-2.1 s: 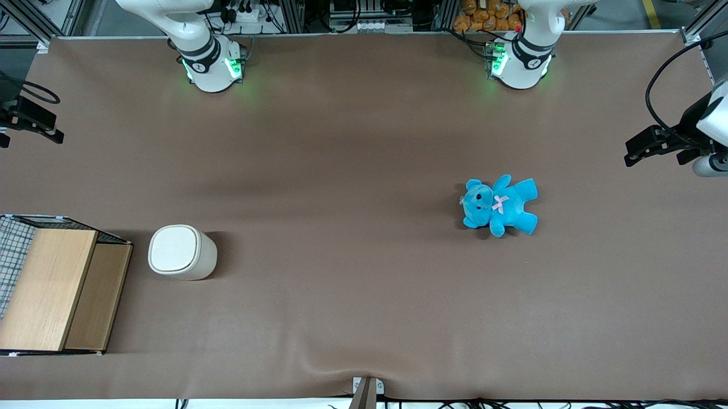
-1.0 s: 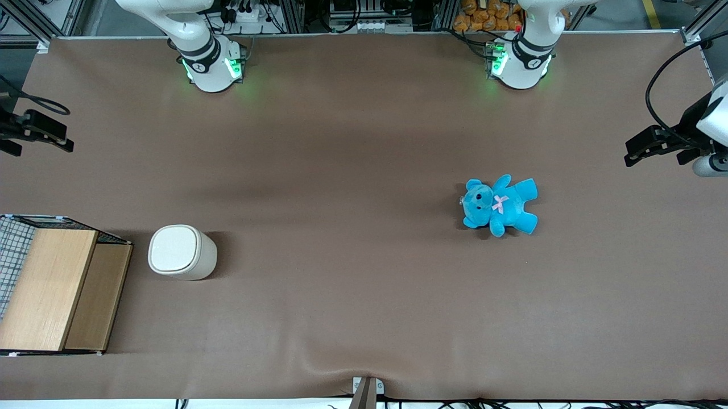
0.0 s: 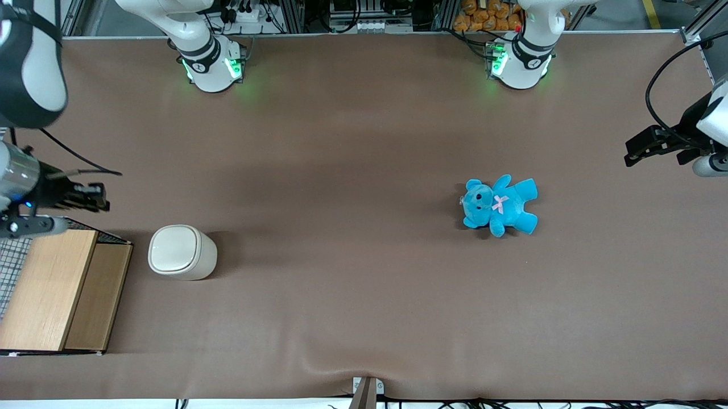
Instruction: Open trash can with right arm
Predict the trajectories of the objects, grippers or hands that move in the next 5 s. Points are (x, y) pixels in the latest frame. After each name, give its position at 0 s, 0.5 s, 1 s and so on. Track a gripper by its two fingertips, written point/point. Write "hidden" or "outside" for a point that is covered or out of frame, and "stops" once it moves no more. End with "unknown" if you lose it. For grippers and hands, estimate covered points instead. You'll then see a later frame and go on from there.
gripper: (98, 208)/(110, 206) (139, 236)/(139, 236) (152, 247)/(152, 247) (154, 250)/(154, 250) (156, 250)/(156, 250) (155, 250)/(155, 250) (155, 251)/(155, 251) (155, 251)/(155, 251) (153, 247)/(153, 247) (154, 235)/(154, 235) (161, 224)/(164, 224)

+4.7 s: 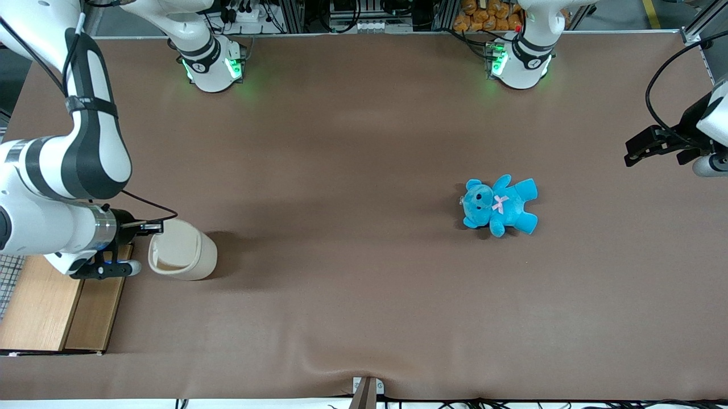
gripper: (161, 229)/(161, 229) (155, 223)/(169, 222) (115, 214)/(154, 211) (79, 190)/(121, 188) (43, 158)/(89, 157) (41, 132)/(86, 131) (31, 138)/(79, 139) (29, 140)/(77, 141) (23, 140)/(72, 142) stops

